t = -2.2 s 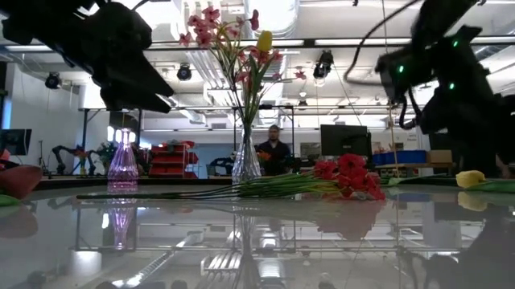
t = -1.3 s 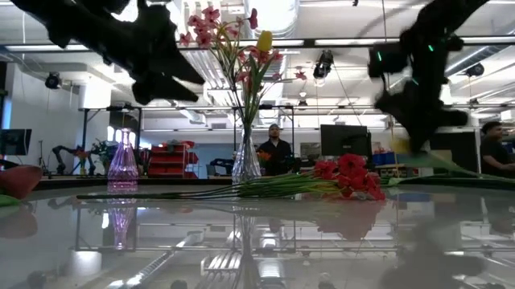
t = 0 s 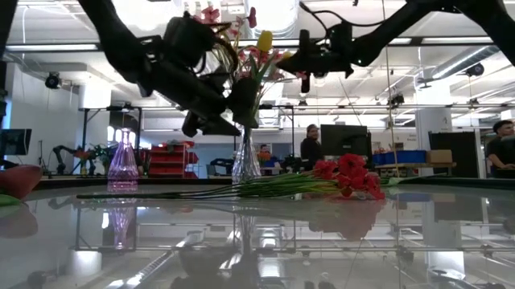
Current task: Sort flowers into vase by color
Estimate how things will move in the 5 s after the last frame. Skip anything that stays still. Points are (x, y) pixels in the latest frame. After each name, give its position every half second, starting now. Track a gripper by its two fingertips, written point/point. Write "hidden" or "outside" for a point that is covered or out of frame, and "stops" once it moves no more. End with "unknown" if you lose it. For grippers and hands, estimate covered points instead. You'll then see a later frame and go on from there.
yellow tulip: (270, 77) (258, 77) (255, 75) (245, 75) (251, 74) (257, 73) (257, 80) (261, 85) (265, 88) (270, 92) (271, 91)
clear glass vase: (246, 162) (246, 162) (242, 162) (223, 162) (232, 162) (241, 162) (244, 162) (249, 162) (254, 162) (260, 161) (261, 161)
robot's left gripper: (240, 133)/(256, 127) (233, 136)/(249, 130) (230, 136)/(245, 132) (230, 138)/(244, 135) (216, 139)/(229, 135) (235, 149)/(245, 147) (237, 148)/(245, 147) (239, 146)/(246, 145) (225, 138)/(233, 137) (209, 124)/(215, 120) (202, 128)/(206, 120)
robot's right gripper: (276, 65)/(276, 65) (267, 58)/(267, 58) (267, 57)/(267, 57) (262, 55)/(262, 55) (262, 49)/(262, 49) (258, 53)/(258, 53) (255, 62)/(255, 62) (254, 79)/(254, 79) (262, 68)/(263, 74) (273, 58)/(276, 68) (289, 44)/(296, 54)

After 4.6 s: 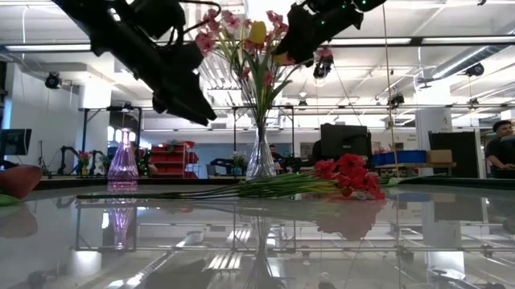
red flower bunch: (286, 185) (286, 185) (289, 185) (272, 134) (249, 70) (200, 41) (133, 37) (142, 51) (149, 62) (148, 63) (147, 79)
robot's left gripper: (207, 123)/(213, 119) (205, 131)/(208, 122) (248, 186)/(257, 187) (272, 208)/(274, 210) (251, 123)/(251, 123) (174, 40)/(174, 40) (137, 43)/(137, 43) (149, 52)/(149, 52) (151, 63)/(151, 63) (149, 63)/(149, 63) (147, 87)/(149, 87)
robot's right gripper: (273, 55)/(276, 65) (295, 37)/(302, 47) (336, 6)/(344, 21) outside/(376, 12) outside/(374, 5) outside (303, 1)/(310, 13) outside/(306, 6) outside/(313, 5) outside/(316, 6) outside/(320, 9)

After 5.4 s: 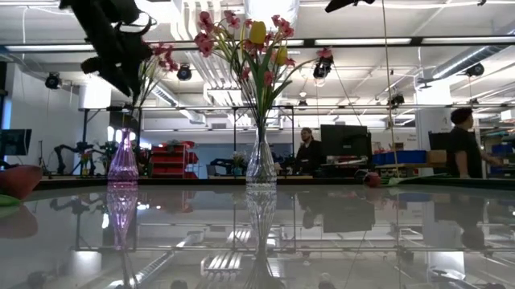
red flower bunch: (143, 85) (129, 89) (124, 91) stops
red flower bunch: hidden hidden hidden hidden hidden hidden (486, 181) (479, 184) (469, 188) (411, 178) (326, 105)
robot's left gripper: (130, 96)/(137, 95) (84, 81)/(94, 79) (99, 7)/outside outside (120, 8)/outside (126, 16)/outside (135, 30)/(127, 14) (138, 67)/(131, 51) (175, 43)/(160, 13) (180, 54)/(168, 20) (195, 61)/(185, 18)
robot's right gripper: outside/(326, 13) (339, 1)/(344, 21) outside/(387, 21) outside outside outside outside/(504, 167) outside/(504, 85) (474, 137)/outside (408, 186)/(442, 198) (323, 126)/(323, 126)

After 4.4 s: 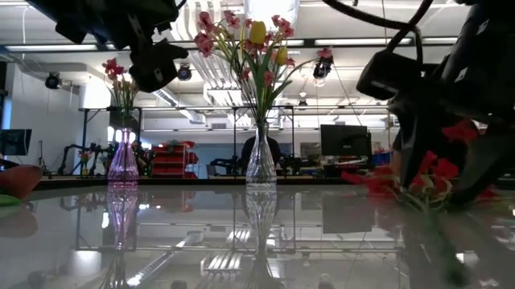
red flower bunch: (126, 93) (126, 93) (126, 93) (126, 93) (126, 93) (126, 93) (126, 93) (126, 93) (126, 94) (120, 96) (111, 93)
red flower bunch: (428, 193) (343, 120) (257, 47) hidden hidden hidden hidden hidden (137, 40) (131, 55) (128, 55)
robot's left gripper: (183, 52)/(170, 18) (186, 53)/(174, 15) (208, 25)/outside outside outside outside outside (163, 27)/(163, 27) (131, 63)/(131, 63) (126, 78)/(126, 78) (124, 68)/(124, 68)
robot's right gripper: (416, 185)/(462, 201) (350, 156)/(351, 157) (287, 24)/(287, 24) outside outside outside outside outside outside outside outside

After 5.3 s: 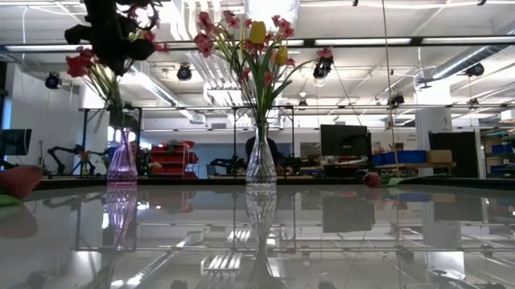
purple glass vase: (122, 163) (122, 163) (124, 163) (134, 162) (137, 161) (125, 162) (120, 162) (120, 162) (121, 162) (119, 162) (117, 162)
red flower bunch: (105, 90) (106, 90) (108, 93) (121, 100) (126, 98) (119, 91) (117, 90) (121, 94) (122, 94) (118, 93) (115, 92)
red flower bunch: (126, 53) (129, 48) (127, 65) (128, 83) (136, 84) (131, 85) (129, 85) (132, 88) (132, 88) (125, 86) (120, 84)
robot's left gripper: (118, 75)/(118, 75) (131, 67)/(131, 67) (130, 87)/(130, 87) (133, 113)/(138, 113) (132, 98)/(149, 98) (125, 87)/(146, 90) (115, 89)/(135, 92) (128, 100)/(137, 99) (144, 87)/(152, 88) (132, 78)/(149, 79) (132, 98)/(151, 96)

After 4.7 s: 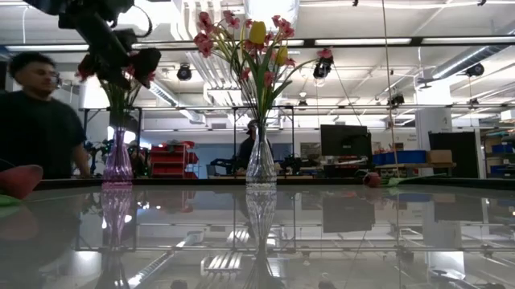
red flower bunch: (116, 92) (115, 92) (114, 91) (121, 94) (124, 95) (125, 94) stops
pinkish-red tulip: (13, 186) (13, 186) (13, 186) (13, 186) (13, 186) (13, 186) (13, 186) (13, 186) (14, 187) (29, 179) (105, 124)
robot's left gripper: (131, 87)/(148, 87) (128, 85)/(148, 87) (139, 61)/(156, 63) (143, 88)/(160, 88) (150, 84)/(159, 85) (158, 85)/(158, 85) (168, 88)/(168, 88) (119, 89)/(118, 85) outside outside/(13, 201) (140, 111)/(141, 111)

